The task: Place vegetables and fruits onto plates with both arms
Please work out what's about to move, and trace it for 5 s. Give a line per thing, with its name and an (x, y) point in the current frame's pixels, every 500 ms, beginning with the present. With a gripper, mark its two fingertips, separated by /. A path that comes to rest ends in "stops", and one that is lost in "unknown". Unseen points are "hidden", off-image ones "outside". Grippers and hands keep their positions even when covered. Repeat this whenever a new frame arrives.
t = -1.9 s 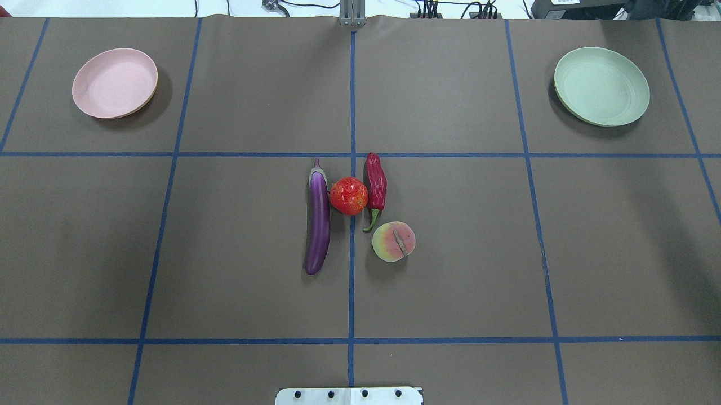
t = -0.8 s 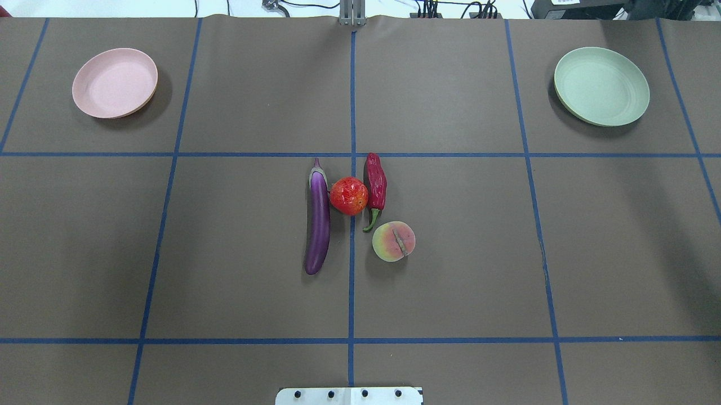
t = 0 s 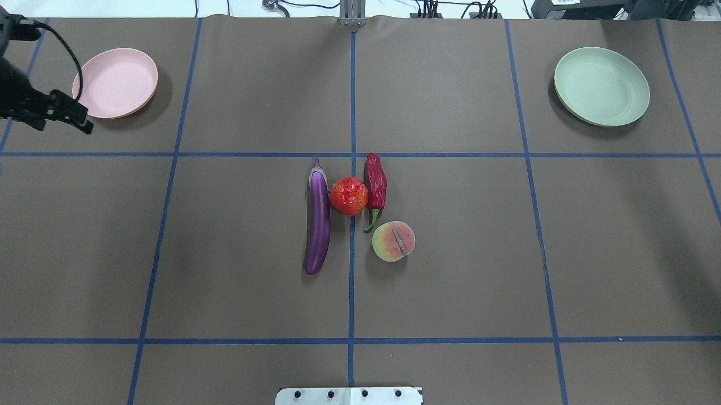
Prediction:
purple eggplant: (319, 218) (319, 218) (319, 218) (319, 218) (319, 218) (319, 218) (318, 217) (313, 206) (262, 157) (179, 99) (122, 67)
robot's left gripper: (44, 128)/(88, 132) (171, 163)/(214, 165) (250, 195)/(293, 197) (279, 198)/(321, 201) (283, 206)/(324, 211) (293, 218)/(333, 224) (302, 229)/(334, 235) (309, 224)/(326, 227) (264, 171)/(283, 171) (171, 110)/(190, 110) (114, 81)/(131, 80)
robot's right gripper: outside outside outside outside outside outside outside (692, 159)/outside (648, 158)/(680, 143) (571, 161)/(606, 158) (486, 176)/(524, 183)

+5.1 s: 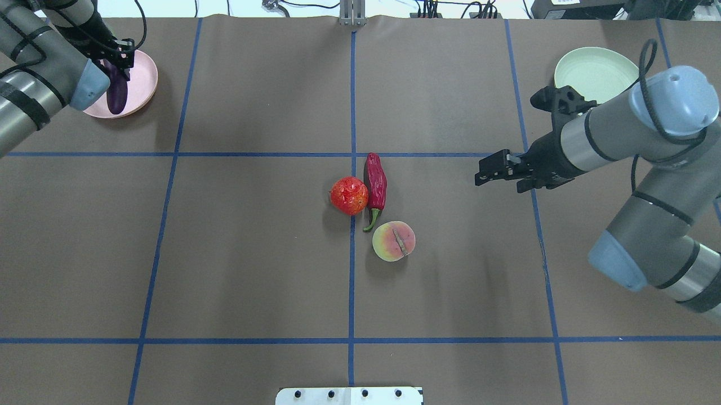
pink-green peach: (393, 241) (393, 241) (393, 241) (393, 241) (393, 241) (393, 241) (393, 241) (395, 235) (398, 226) (401, 216) (465, 165)
robot's left gripper: (111, 81)/(129, 80) (100, 82)/(118, 81) (80, 69)/(118, 65) (78, 60)/(119, 56) (84, 57)/(125, 52) (84, 56)/(125, 51) (85, 56)/(126, 51) (85, 56)/(126, 51) (89, 59)/(130, 52) (135, 69)/(174, 57) (219, 108)/(255, 88)
robot's right gripper: (478, 181)/(517, 187) (431, 202)/(472, 211) (396, 226)/(439, 235) (391, 245)/(433, 251) (383, 245)/(425, 251) (377, 243)/(420, 250) (377, 242)/(420, 249) (376, 240)/(417, 247) (377, 238)/(415, 245) (385, 213)/(423, 222) (441, 142)/(478, 152)

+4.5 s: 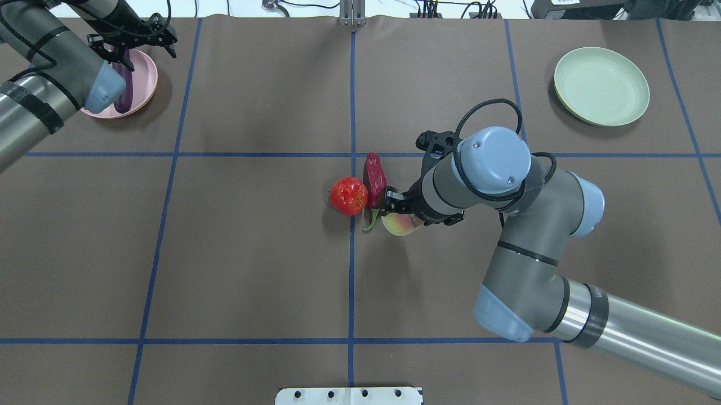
pink-green peach: (401, 216) (467, 164) (532, 112) (579, 80) (595, 82) (612, 85) (623, 89) (627, 94) (624, 99) hidden hidden
red chili pepper: (375, 188) (375, 188) (375, 188) (375, 188) (375, 188) (375, 188) (375, 188) (375, 188) (373, 167) (363, 125) (289, 79)
robot's left gripper: (136, 69)/(175, 58) (220, 109)/(256, 89) (282, 146)/(318, 122) (321, 154)/(360, 135) (335, 153)/(375, 142) (348, 160)/(387, 152) (353, 171)/(390, 164) (363, 180)/(392, 175) (378, 174)/(392, 172) (377, 122)/(392, 118) (290, 76)/(305, 73)
robot's right gripper: (386, 212)/(424, 220) (442, 141)/(480, 151) (516, 93)/(554, 98) (569, 74)/(607, 78) (594, 75)/(631, 79) (603, 83)/(641, 86) (603, 81)/(645, 84) (604, 67)/(647, 70) (600, 59)/(642, 63) (555, 69)/(596, 75) (472, 104)/(512, 117)

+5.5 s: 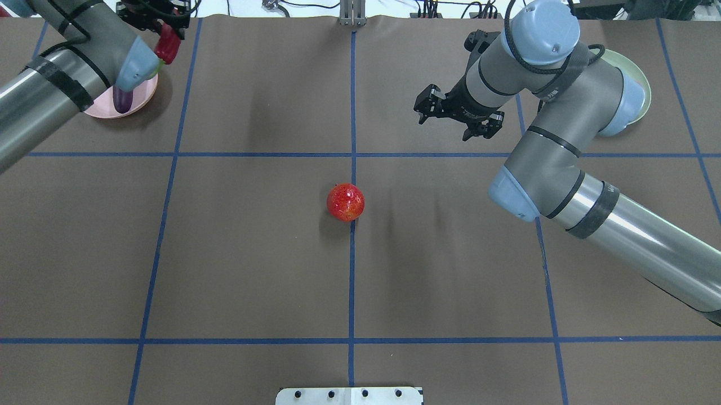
red chili pepper: (169, 43) (87, 49) (66, 62) (100, 82) (93, 86) stops
red pomegranate: (346, 201) (346, 201) (346, 201) (346, 201) (346, 201) (346, 201) (346, 201) (346, 201) (347, 199) (409, 147) (507, 93)
robot's left gripper: (167, 39)/(182, 38) (80, 44)/(96, 43) (59, 59)/(75, 57) (68, 71)/(91, 69) (61, 68)/(104, 65) (83, 49)/(126, 43) (95, 38)/(138, 29) stops
robot's right gripper: (422, 122)/(462, 137) (404, 132)/(444, 148) (385, 155)/(424, 171) (361, 170)/(400, 186) (344, 170)/(383, 187) (336, 183)/(375, 199) (328, 191)/(367, 207) (327, 196)/(366, 212) (330, 196)/(363, 210) (380, 143)/(412, 158) (494, 83)/(528, 90)

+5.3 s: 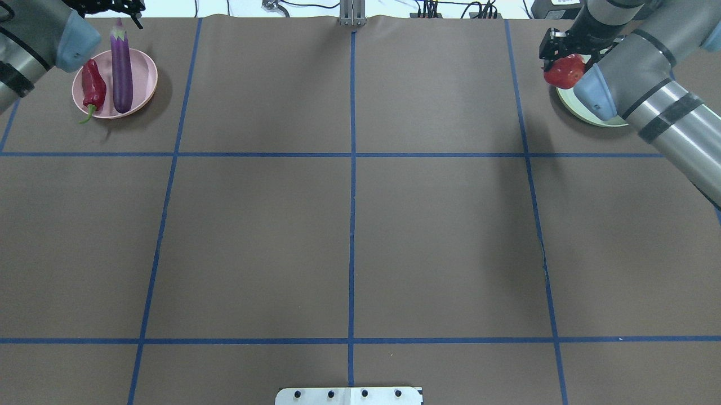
red pomegranate: (564, 71) (592, 74) (589, 75) (577, 83) stops
robot's left gripper: (95, 37)/(140, 27) (98, 35)/(143, 25) (89, 39)/(135, 30) (40, 82)/(89, 77) outside/(38, 129) outside outside outside outside outside outside
robot's right gripper: (544, 72)/(578, 76) (579, 76)/(612, 78) (593, 63)/(634, 64) (642, 75)/(685, 79) (686, 103)/outside (713, 123)/outside outside outside outside outside outside

